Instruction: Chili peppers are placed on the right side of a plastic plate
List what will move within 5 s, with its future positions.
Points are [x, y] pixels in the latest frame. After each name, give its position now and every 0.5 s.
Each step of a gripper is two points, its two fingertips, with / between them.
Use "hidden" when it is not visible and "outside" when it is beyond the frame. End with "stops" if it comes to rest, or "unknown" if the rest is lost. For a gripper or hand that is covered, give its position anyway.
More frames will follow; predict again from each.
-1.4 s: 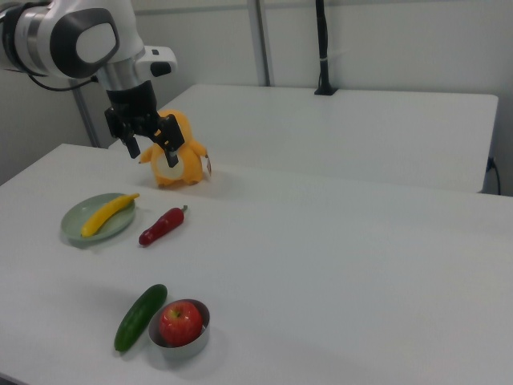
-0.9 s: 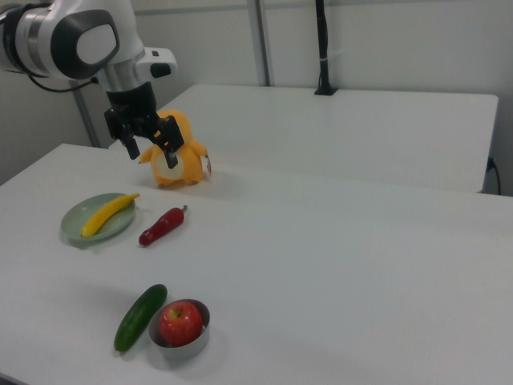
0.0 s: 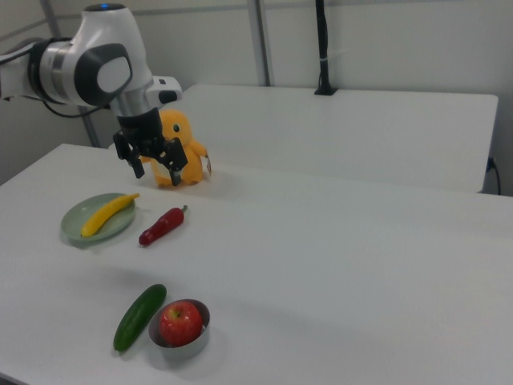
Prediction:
red chili pepper: [163, 226] [163, 226] [163, 226] [163, 226] [163, 227] [163, 228] [161, 229] [150, 232] [139, 234] [130, 237] [130, 237]
gripper: [177, 183]/[143, 177] [183, 191]/[152, 184] [184, 202]/[156, 194] [183, 217]/[157, 207] [180, 220]/[159, 214] [177, 222]/[166, 220] [171, 222]/[160, 220] [143, 220]/[131, 218] [138, 222]/[127, 221] [144, 222]/[121, 220] [149, 220]/[120, 217]

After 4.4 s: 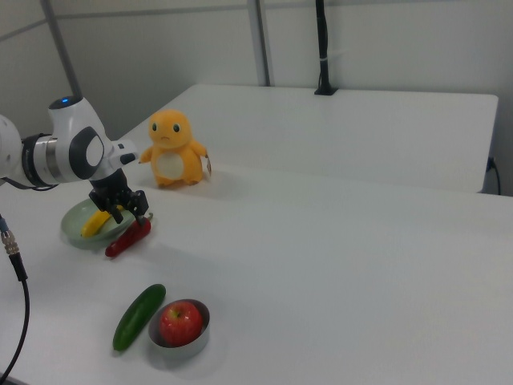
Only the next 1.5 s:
gripper: [143, 223]/[123, 221] [147, 221]/[119, 218] [153, 199]/[124, 195] [151, 173]/[123, 163]

